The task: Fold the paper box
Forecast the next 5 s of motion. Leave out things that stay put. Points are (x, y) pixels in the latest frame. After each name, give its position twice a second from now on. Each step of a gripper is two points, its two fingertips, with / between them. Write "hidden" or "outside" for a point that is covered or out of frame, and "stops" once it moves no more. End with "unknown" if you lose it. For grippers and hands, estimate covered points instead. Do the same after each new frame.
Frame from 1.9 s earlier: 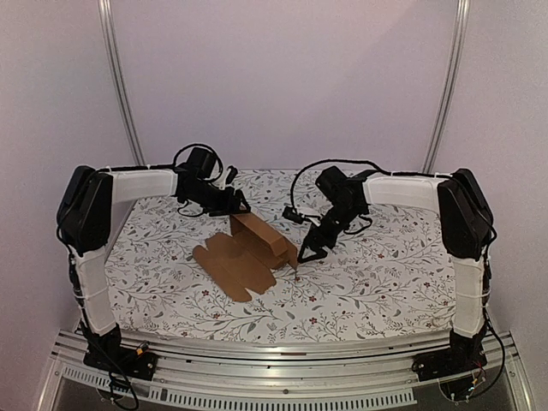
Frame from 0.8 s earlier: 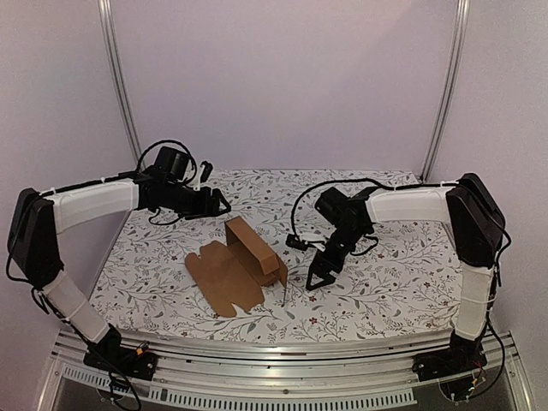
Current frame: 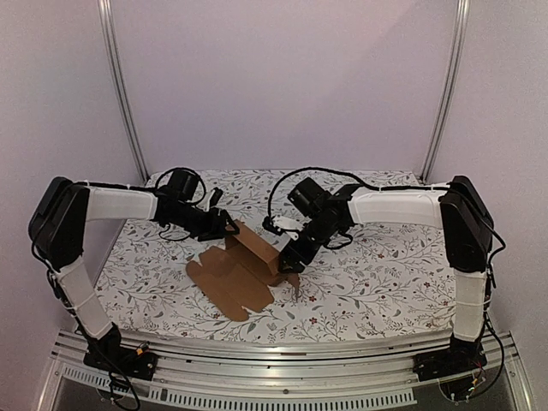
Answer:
brown cardboard box: (241, 270) (261, 262) (265, 259) (265, 259) (267, 258) (269, 257) (273, 260) (280, 273) (284, 280) (297, 280) (295, 279)
robot's left gripper: (225, 236)/(239, 232) (234, 265)/(248, 260) (221, 202)/(244, 204) (219, 236)/(238, 236) (244, 248)/(259, 245) (248, 213)/(266, 218) (233, 211)/(251, 219) (241, 235)/(257, 244) (257, 247)/(271, 257) (269, 248)/(284, 259) (267, 250)/(282, 259)
robot's right gripper: (281, 270)/(294, 253) (304, 234)/(319, 219) (312, 242)/(327, 227) (318, 242)/(322, 239) (311, 237)/(314, 236) (313, 237)/(314, 236) (322, 232)/(322, 232) (325, 241)/(325, 241) (317, 248)/(318, 248) (316, 239)/(317, 239) (317, 244)/(324, 241)

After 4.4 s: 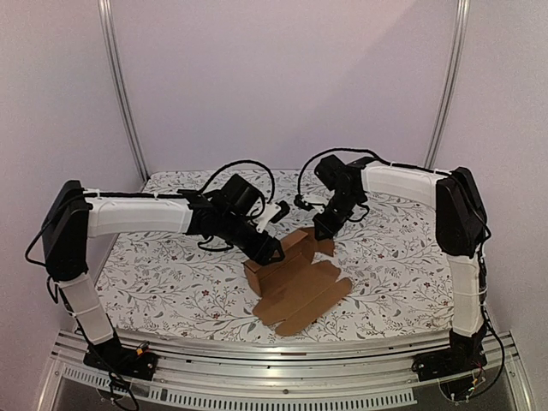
brown cardboard box: (297, 280) (295, 278) (294, 282) (298, 283) (303, 284) (304, 287) (307, 285) (310, 284) (313, 282) (314, 281) (310, 276)
robot's left gripper: (269, 248)/(284, 259) (268, 248)/(282, 257) (270, 256)/(282, 265) (275, 264)/(280, 273) (275, 259)/(275, 259) (273, 254)/(273, 255) (278, 253)/(278, 253) (279, 253)/(279, 253) (280, 256)/(280, 256) (283, 252)/(287, 255) (267, 224)/(291, 241)
robot's right gripper: (317, 239)/(318, 238) (314, 246)/(321, 243) (338, 230)/(347, 227) (355, 237)/(363, 234) (345, 246)/(352, 244) (331, 254)/(336, 251) (328, 252)/(329, 249) (316, 251)/(321, 247) (314, 250)/(318, 247) (315, 248)/(317, 246) (312, 244)/(313, 243)

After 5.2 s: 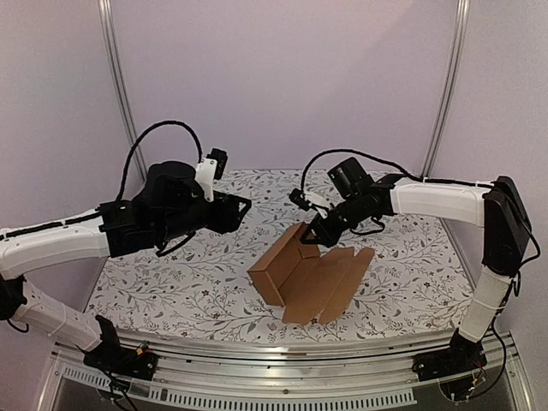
brown cardboard box: (308, 274) (303, 286) (299, 296) (298, 295) (298, 292) (305, 293) (311, 293) (310, 289) (306, 283) (305, 278) (313, 285)
robot's left gripper: (231, 200)/(253, 206) (267, 238)/(281, 236) (265, 251)/(276, 250) (263, 247)/(272, 246) (270, 252)/(279, 250) (264, 263)/(275, 261) (265, 277)/(276, 273) (276, 275)/(285, 271) (282, 275)/(288, 271) (285, 272)/(290, 267) (275, 280)/(281, 275)
robot's right gripper: (302, 241)/(303, 240) (282, 253)/(283, 251) (281, 263)/(282, 261) (280, 263)/(281, 260) (283, 263)/(284, 259) (285, 264)/(285, 262) (288, 264)/(288, 263) (286, 259)/(286, 258) (283, 252)/(284, 251) (283, 242)/(283, 241) (294, 255)/(294, 253)

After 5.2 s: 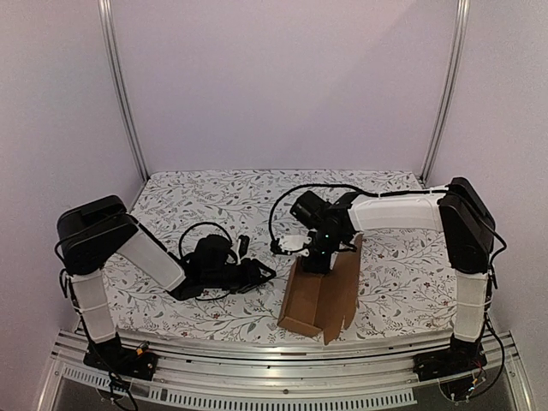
brown cardboard box: (321, 292) (321, 292) (312, 294) (312, 287) (316, 287) (319, 290) (315, 280) (311, 281) (314, 290) (314, 295) (313, 295)
robot's left gripper: (266, 279)/(275, 274) (260, 278)/(270, 275) (259, 279)/(269, 276) (259, 279)/(268, 276) (258, 280)/(267, 276) (257, 280)/(266, 277) (283, 271)/(291, 268) (286, 272)/(294, 269) (256, 272)/(265, 268) (237, 258)/(250, 257) (267, 228)/(279, 235)
robot's right gripper: (306, 271)/(307, 266) (318, 276)/(319, 267) (307, 271)/(309, 264) (315, 271)/(317, 263) (323, 272)/(324, 265) (316, 262)/(316, 260) (294, 242)/(294, 240) (288, 244)/(288, 242) (300, 262)/(300, 259) (300, 262)/(301, 240) (335, 232)/(345, 206)

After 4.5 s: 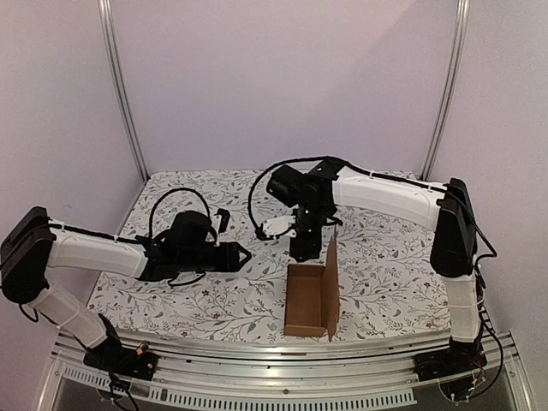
brown cardboard box: (313, 295) (313, 295) (315, 295) (319, 294) (326, 294) (323, 279) (308, 261) (303, 269) (301, 274) (303, 277) (307, 274)
robot's left gripper: (236, 257)/(250, 256) (270, 226)/(282, 234) (296, 241)/(308, 249) (251, 232)/(268, 238) (220, 225)/(238, 229) (221, 235)/(239, 242) (264, 239)/(275, 254) (253, 238)/(262, 253) (254, 246)/(259, 254) (258, 249)/(262, 256) (264, 255)/(264, 255)
robot's right gripper: (301, 261)/(301, 237) (337, 232)/(348, 207) (330, 250)/(348, 233) (329, 256)/(345, 249) (334, 259)/(340, 254) (324, 240)/(325, 239) (306, 230)/(306, 229) (304, 237)/(304, 236) (300, 241)/(300, 240) (302, 242)/(302, 241) (303, 242)/(304, 235)

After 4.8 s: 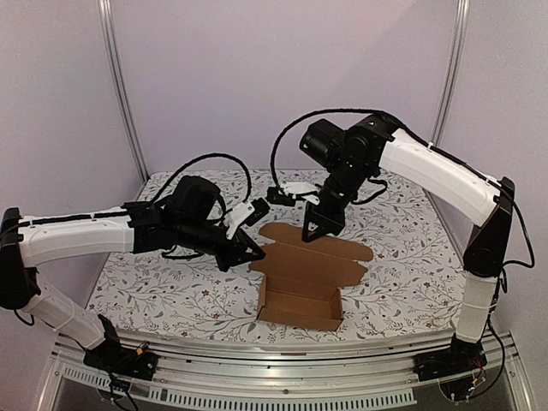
brown cardboard box: (307, 277) (309, 269) (311, 261) (315, 261) (315, 257) (311, 255) (309, 255) (306, 253) (303, 251) (302, 259) (294, 274)
robot's left gripper: (263, 256)/(263, 256) (261, 250)/(261, 250) (265, 236)/(266, 237) (280, 226)/(287, 230) (227, 192)/(238, 200) (252, 231)/(255, 237) (259, 232)/(262, 242) (270, 236)/(273, 245) (267, 226)/(273, 235) (224, 206)/(235, 224) (254, 224)/(258, 236)
robot's right gripper: (305, 240)/(305, 239) (304, 245)/(305, 237) (308, 236)/(308, 235) (315, 234)/(315, 233) (323, 231)/(323, 231) (315, 226)/(315, 225) (312, 229)/(312, 228) (309, 230)/(309, 229) (307, 228)/(307, 227) (308, 236)/(308, 235) (298, 246)/(297, 245)

